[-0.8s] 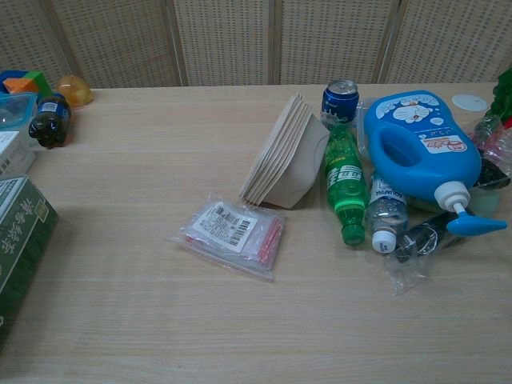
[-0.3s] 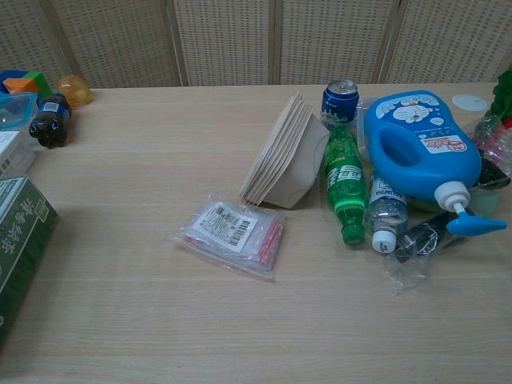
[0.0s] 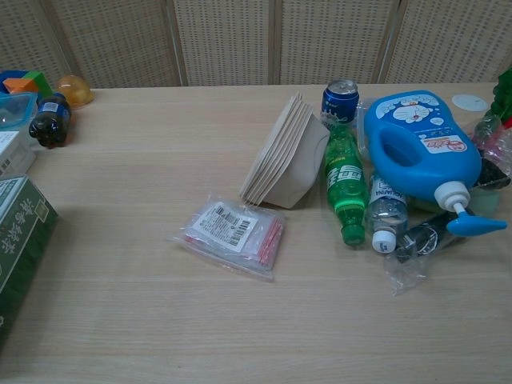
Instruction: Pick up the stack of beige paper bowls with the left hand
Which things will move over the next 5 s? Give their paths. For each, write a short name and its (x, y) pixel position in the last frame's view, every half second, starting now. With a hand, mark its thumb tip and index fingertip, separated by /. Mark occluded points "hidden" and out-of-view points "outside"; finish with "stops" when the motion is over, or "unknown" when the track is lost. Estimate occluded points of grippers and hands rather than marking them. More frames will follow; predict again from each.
stack of beige paper bowls: (286, 154) (286, 154) (286, 154) (286, 154) (286, 154) (293, 153) (295, 152) (284, 154) (278, 153) (246, 135) (234, 71)
five-fingered robot hand: outside (50, 112)/(115, 30) (123, 116)/(186, 46) (188, 126)/(258, 68) (233, 141)/(304, 92) (270, 146)/(333, 113) (283, 143)/(332, 128) (269, 146)/(315, 136) (265, 146)/(306, 135) (248, 125)/(270, 107) (238, 54)/(252, 32)

